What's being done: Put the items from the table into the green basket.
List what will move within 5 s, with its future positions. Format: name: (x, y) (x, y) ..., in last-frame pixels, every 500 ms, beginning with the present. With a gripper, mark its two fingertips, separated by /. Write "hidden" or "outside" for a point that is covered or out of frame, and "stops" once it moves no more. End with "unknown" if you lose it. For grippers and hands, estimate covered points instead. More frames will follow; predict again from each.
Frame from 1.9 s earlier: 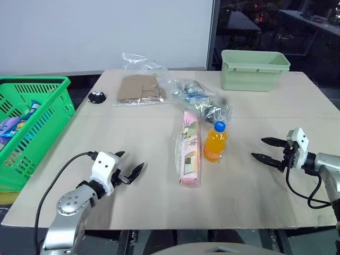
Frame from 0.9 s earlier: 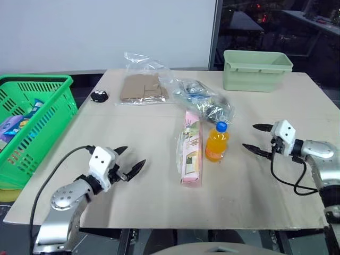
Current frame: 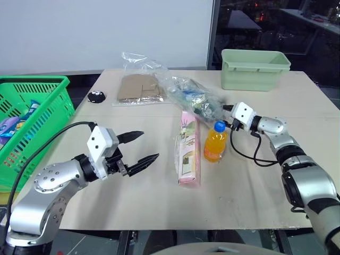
clear plastic bag of mixed items: (192, 99) (194, 100) (193, 100) (192, 101) (191, 99) (196, 95) (211, 88) (237, 93) (274, 113) (281, 122) (279, 123)
orange juice bottle with blue cap: (215, 142) (216, 143) (215, 143) (215, 144) (213, 142) (212, 142) (216, 143) (213, 143) (203, 142) (193, 141) (195, 141)
long pink box in plastic wrap: (189, 148) (189, 148) (189, 148) (189, 149) (189, 149) (189, 148) (191, 147) (188, 148) (179, 149) (169, 151) (172, 150)
green plastic basket: (26, 127) (27, 126) (26, 127) (27, 127) (28, 126) (28, 126) (28, 126) (26, 129) (18, 137) (11, 142) (12, 140)
left gripper: (144, 132)/(159, 154) (143, 131)/(159, 152) (145, 130)/(160, 151) (145, 133)/(160, 154) (144, 135)/(160, 155) (144, 133)/(160, 153) (145, 123)/(161, 143) (157, 109)/(173, 130) (184, 97)/(195, 122) (195, 93)/(203, 118) (178, 108)/(188, 131)
right gripper: (218, 106)/(214, 118) (221, 107)/(220, 109) (229, 97)/(221, 117) (213, 102)/(209, 118) (205, 106)/(203, 116) (205, 109)/(204, 114) (218, 101)/(217, 105) (252, 97)/(249, 102) (302, 108)/(294, 118) (331, 106)/(317, 119) (292, 108)/(279, 126)

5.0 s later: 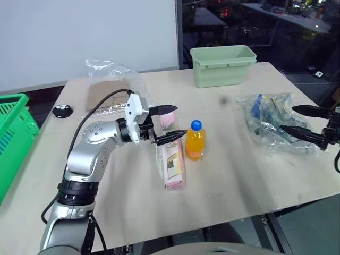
clear plastic bag of mixed items: (279, 123) (286, 126) (286, 126) (286, 126) (284, 126) (284, 126) (305, 134) (313, 139) (313, 139) (316, 141) (310, 138)
orange juice bottle with blue cap: (195, 141) (202, 141) (203, 141) (202, 141) (202, 140) (153, 61) (59, 75) (0, 80) (5, 74) (22, 138) (25, 152)
long pink box in plastic wrap: (172, 150) (178, 148) (179, 148) (179, 148) (178, 148) (175, 149) (188, 146) (191, 143) stops
green plastic basket: (12, 140) (16, 138) (17, 138) (17, 138) (16, 139) (14, 136) (26, 121) (28, 113) (29, 116) stops
left gripper: (178, 108)/(188, 131) (188, 123)/(196, 145) (195, 125)/(203, 147) (203, 126)/(211, 148) (207, 130)/(215, 143) (157, 53)/(170, 59) (62, 68)/(75, 72) (0, 72)/(7, 71) (0, 63)/(15, 63) (0, 88)/(14, 82) (103, 99)/(127, 103)
right gripper: (292, 108)/(279, 126) (273, 125)/(266, 145) (272, 139)/(274, 163) (274, 139)/(278, 165) (275, 135)/(277, 160) (253, 100)/(253, 125) (211, 86)/(207, 106) (195, 79)/(190, 102) (201, 70)/(193, 94) (204, 71)/(196, 95) (221, 86)/(213, 107)

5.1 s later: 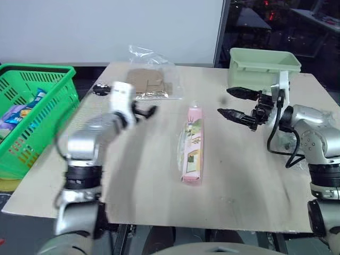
clear plastic bag of mixed items: (308, 137) (295, 133) (292, 131) (285, 128) (283, 127) (297, 132) (310, 137) (312, 139) (312, 141) stops
orange juice bottle with blue cap: (24, 152) (13, 168) (11, 172) (3, 185) (2, 186) (10, 171) hidden hidden (23, 154) stops
long pink box in plastic wrap: (192, 145) (185, 145) (186, 147) (180, 144) (155, 118) (69, 72) hidden hidden hidden hidden (3, 82)
green plastic basket: (30, 116) (23, 126) (22, 131) (17, 138) (16, 137) (23, 129) (28, 121) (29, 118) stops
left gripper: (129, 101)/(156, 107) (166, 129)/(190, 133) (176, 143)/(199, 146) (174, 141)/(192, 144) (146, 118)/(163, 121) (56, 77)/(80, 80) outside outside outside (0, 88)/(6, 93) (0, 91)/(10, 96)
right gripper: (226, 90)/(217, 110) (246, 104)/(235, 122) (263, 132)/(253, 150) (268, 137)/(256, 155) (258, 116)/(248, 136) (215, 76)/(209, 99) (205, 74)/(198, 97) (202, 72)/(194, 94) (200, 70)/(190, 92) (202, 72)/(192, 93) (204, 72)/(193, 93)

